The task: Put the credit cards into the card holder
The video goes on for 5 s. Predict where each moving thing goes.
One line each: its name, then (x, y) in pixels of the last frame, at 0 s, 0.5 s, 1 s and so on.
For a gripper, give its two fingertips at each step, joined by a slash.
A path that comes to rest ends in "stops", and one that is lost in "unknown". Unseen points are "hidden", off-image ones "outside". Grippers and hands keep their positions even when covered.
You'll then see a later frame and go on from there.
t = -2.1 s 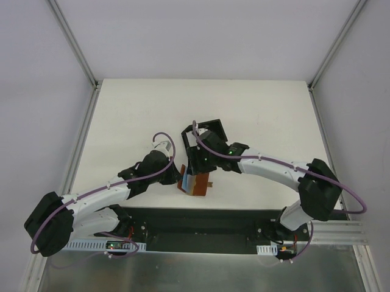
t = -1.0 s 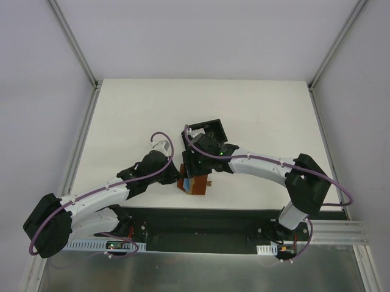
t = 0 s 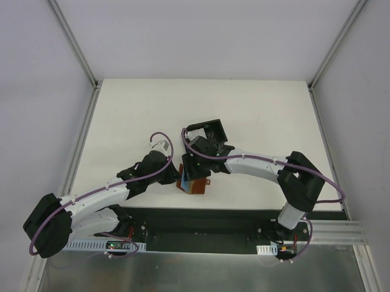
robot's right gripper: (185, 180)/(194, 177) (190, 180)/(194, 179) (191, 180)/(195, 179) (191, 180)/(195, 179) (197, 181)/(202, 180) (205, 182)/(210, 181) (207, 183)/(212, 181) (201, 175)/(205, 174) (199, 172)/(204, 170) (190, 165)/(192, 164) (197, 175)/(198, 175)

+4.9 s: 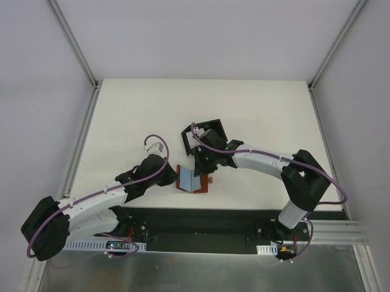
black credit card: hidden hidden hidden hidden hidden hidden (205, 134) (206, 131) (206, 130) (193, 161) (193, 171)
robot's right gripper: (194, 175)/(196, 175) (193, 165)/(200, 164) (196, 130)/(209, 129) (197, 132)/(210, 132) (194, 135)/(207, 136) (197, 135)/(204, 135) (201, 135)/(202, 135) (205, 131)/(205, 131) (210, 120)/(210, 120) (194, 161)/(194, 161) (193, 172)/(193, 172)

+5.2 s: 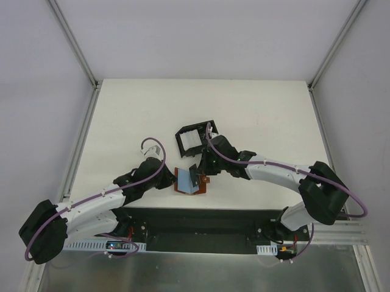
black credit card: (194, 175) (195, 178) (196, 181) (194, 182) (191, 183) (189, 183) (188, 183) (185, 183) (183, 183) hidden hidden
robot's left gripper: (176, 178)/(176, 178) (174, 183)/(174, 183) (175, 183)/(175, 183) (175, 183)/(175, 183) (175, 183)/(175, 183) (175, 183)/(175, 183) (175, 183)/(175, 183) (175, 183)/(175, 183) (174, 182)/(174, 182) (179, 176)/(179, 176) (192, 176)/(192, 176)
robot's right gripper: (196, 172)/(196, 172) (198, 178)/(198, 178) (199, 179)/(199, 179) (198, 180)/(198, 180) (197, 181)/(197, 181) (192, 181)/(194, 182) (191, 180)/(195, 182) (185, 180)/(189, 181) (187, 180)/(192, 181) (202, 183)/(202, 183) (204, 182)/(205, 182)

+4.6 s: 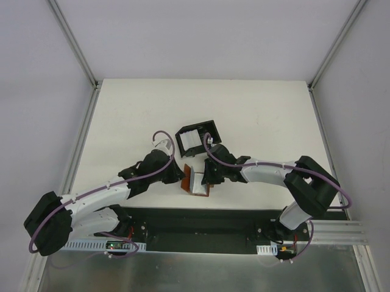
robot's left gripper: (185, 175)/(185, 175) (187, 176)/(187, 176) (175, 186)/(175, 186) (175, 185)/(175, 185) (175, 186)/(175, 186) (177, 185)/(177, 185) stops
robot's right gripper: (202, 183)/(202, 183) (208, 180)/(208, 180) (208, 178)/(209, 178) (205, 178)/(205, 178) (202, 183)/(203, 183) (194, 183)/(195, 184) (185, 175)/(186, 175) (200, 175)/(203, 175) (202, 181)/(204, 181) (188, 181)/(189, 181) (191, 171)/(193, 170)

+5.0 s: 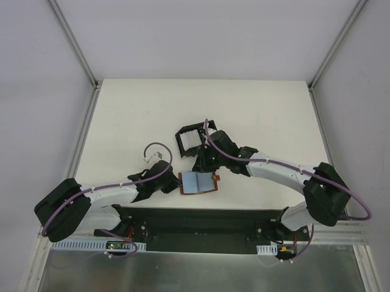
robot's right gripper: (193, 170)/(195, 169) (208, 178)/(210, 178) (198, 181)/(200, 181) (179, 182)/(181, 182) (199, 168)/(202, 168) (209, 180)/(213, 180) (207, 181)/(211, 181) (204, 181)/(208, 181) (204, 182)/(207, 181) (195, 181)/(199, 181) (185, 179)/(190, 179)

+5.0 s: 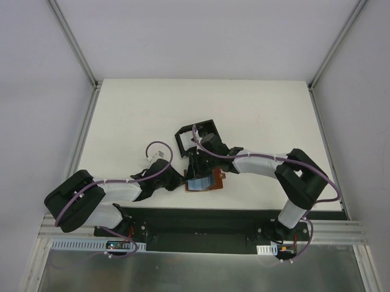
robot's right gripper: (185, 179)/(190, 178) (203, 172)/(209, 172) (208, 182)/(214, 182) (189, 181)/(194, 181) (190, 173)/(196, 173) (211, 181)/(218, 180) (209, 183)/(216, 183) (210, 184)/(214, 182) (199, 180)/(205, 179) (190, 180)/(195, 180) (189, 177)/(194, 176)

